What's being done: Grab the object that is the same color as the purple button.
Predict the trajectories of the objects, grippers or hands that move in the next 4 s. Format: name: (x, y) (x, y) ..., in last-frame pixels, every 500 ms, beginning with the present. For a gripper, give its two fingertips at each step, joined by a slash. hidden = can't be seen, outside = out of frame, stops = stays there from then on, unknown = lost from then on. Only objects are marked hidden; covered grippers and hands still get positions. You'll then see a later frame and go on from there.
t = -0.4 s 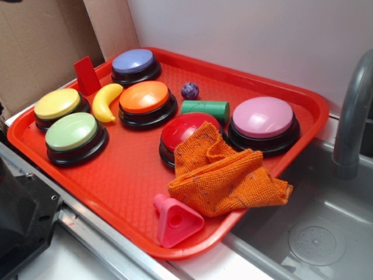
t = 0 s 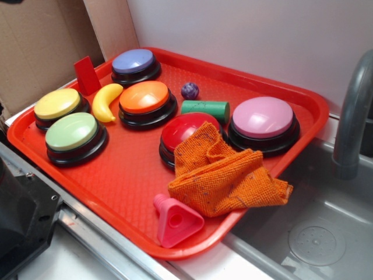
small purple marbled ball: (190, 91) (190, 91) (190, 91) (190, 91) (190, 91) hidden (185, 92) (177, 70) (142, 27)
robot's right gripper: outside/(21, 5) (55, 9)/(82, 20) (117, 29)/(144, 41) (157, 60)/(182, 71) (173, 75)/(196, 88) (179, 88)/(201, 101) (183, 93)/(199, 104) (176, 80)/(192, 88) (139, 21)/(160, 26)

